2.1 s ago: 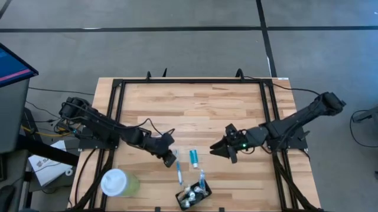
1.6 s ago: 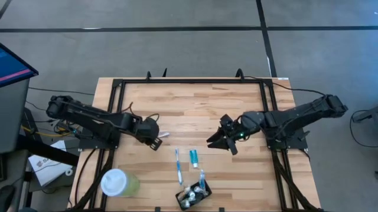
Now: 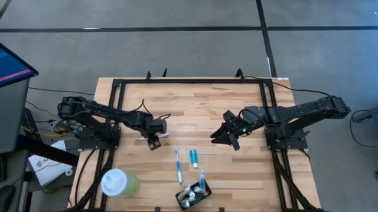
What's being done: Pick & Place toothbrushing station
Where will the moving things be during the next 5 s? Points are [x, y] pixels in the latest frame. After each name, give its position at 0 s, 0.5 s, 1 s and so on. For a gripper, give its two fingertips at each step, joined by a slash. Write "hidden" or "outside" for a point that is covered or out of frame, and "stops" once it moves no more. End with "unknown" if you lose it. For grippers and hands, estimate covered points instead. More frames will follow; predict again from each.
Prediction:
purple and white toothbrush: [154, 137] [153, 136] [152, 136] [163, 130] [176, 124] [186, 120] [206, 127] [209, 127] stops
robot's left gripper: [153, 133]/[155, 139] [147, 134]/[150, 140] [148, 138]/[149, 140] [159, 136]/[159, 136] [179, 128]/[179, 129] [186, 124]/[186, 124] [209, 132]/[209, 132] [213, 132]/[213, 132] [213, 132]/[213, 133] [213, 134]/[213, 134] [212, 135]/[212, 136]
robot's right gripper: [211, 142]/[211, 137] [211, 142]/[211, 137] [211, 141]/[211, 137] [211, 142]/[211, 138] [213, 130]/[212, 127] [212, 124]/[210, 119] [212, 121]/[209, 115] [213, 126]/[209, 120] [211, 124]/[210, 121] [211, 121]/[210, 119] [210, 119]/[210, 119]

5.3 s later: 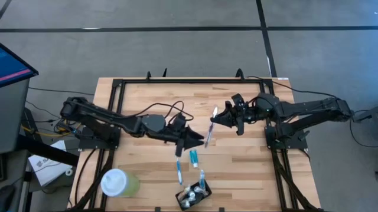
purple and white toothbrush: [211, 127] [216, 142] [224, 177] [205, 186] [207, 188] [207, 189] [206, 190] [204, 190] [202, 189] stops
robot's left gripper: [205, 138]/[205, 142] [190, 149]/[190, 155] [183, 162]/[183, 169] [183, 163]/[183, 167] [181, 167]/[181, 171] [181, 167]/[181, 171] [182, 166]/[181, 170] stops
robot's right gripper: [211, 121]/[211, 121] [217, 137]/[217, 137] [225, 174]/[225, 174] [208, 187]/[208, 187] [208, 188]/[208, 188] [210, 188]/[210, 188] [210, 188]/[210, 188] [207, 189]/[207, 188] [205, 187]/[205, 186] [204, 187]/[204, 184] [204, 194]/[205, 186]

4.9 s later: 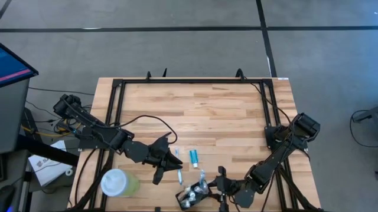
robot's left gripper: [183, 164]/[183, 167] [182, 163]/[182, 166] [180, 161]/[181, 163] [177, 175]/[179, 177] [180, 165]/[182, 166] [179, 161]/[182, 161] [183, 154]/[185, 155] [185, 156]/[187, 158] [186, 152]/[188, 154] [183, 153]/[184, 155] [181, 160]/[181, 160]
robot's right gripper: [204, 194]/[204, 187] [207, 193]/[208, 184] [214, 178]/[215, 171] [217, 170]/[219, 164] [220, 167]/[222, 160] [220, 161]/[220, 154] [217, 155]/[218, 150] [215, 156]/[215, 155] [206, 157]/[206, 157] [203, 156]/[203, 156] [198, 153]/[198, 153]

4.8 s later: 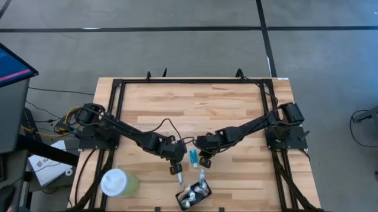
teal toothpaste tube: [194, 158] [194, 158] [194, 158] [192, 159] [190, 161] stops
robot's left gripper: [181, 156]/[182, 159] [185, 166]/[185, 166] [180, 160]/[180, 160] [174, 154]/[174, 154] stops
robot's right gripper: [200, 155]/[200, 155] [196, 152]/[196, 152] [200, 149]/[200, 149] [198, 152]/[198, 152] [192, 157]/[192, 157] [191, 155]/[191, 155] [191, 151]/[191, 151] [189, 156]/[189, 156] [190, 158]/[190, 158] [196, 160]/[196, 160] [196, 166]/[198, 161]

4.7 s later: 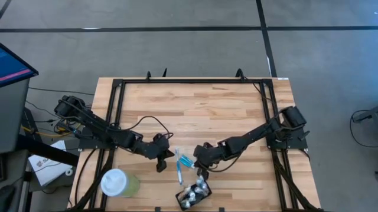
teal toothpaste tube: [187, 162] [187, 162] [187, 162] [188, 158] [189, 154] [190, 152] stops
robot's left gripper: [174, 155]/[174, 155] [172, 163]/[172, 163] [182, 168]/[182, 168] [188, 168]/[188, 168] [192, 158]/[192, 158] [186, 153]/[186, 153] [177, 149]/[177, 149] stops
robot's right gripper: [194, 165]/[194, 163] [197, 167]/[200, 160] [202, 165]/[205, 159] [205, 162]/[209, 157] [207, 163]/[210, 157] [199, 158]/[201, 154] [200, 155]/[201, 150] [199, 156]/[201, 147] [197, 155]/[199, 147] stops

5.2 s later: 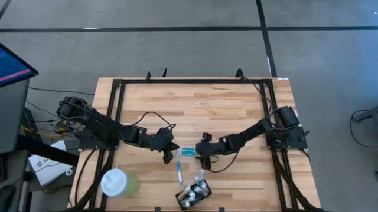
teal toothpaste tube: [190, 151] [190, 151] [190, 151] [191, 151] [192, 150] [193, 147] [195, 142] [199, 138] [202, 135] stops
robot's left gripper: [179, 147]/[179, 147] [179, 148]/[179, 148] [179, 148]/[179, 148] [179, 148]/[179, 148] [179, 148]/[179, 148] [179, 147]/[179, 148] [179, 143]/[181, 147] [185, 134]/[187, 145] [188, 130]/[190, 142] [196, 123]/[197, 136] [199, 128]/[199, 141]
robot's right gripper: [196, 157]/[197, 149] [195, 156]/[196, 149] [197, 154]/[198, 150] [199, 153]/[199, 149] [201, 153]/[201, 149] [199, 149]/[200, 145] [201, 143]/[202, 139] [204, 138]/[205, 134] [211, 136]/[212, 132] stops

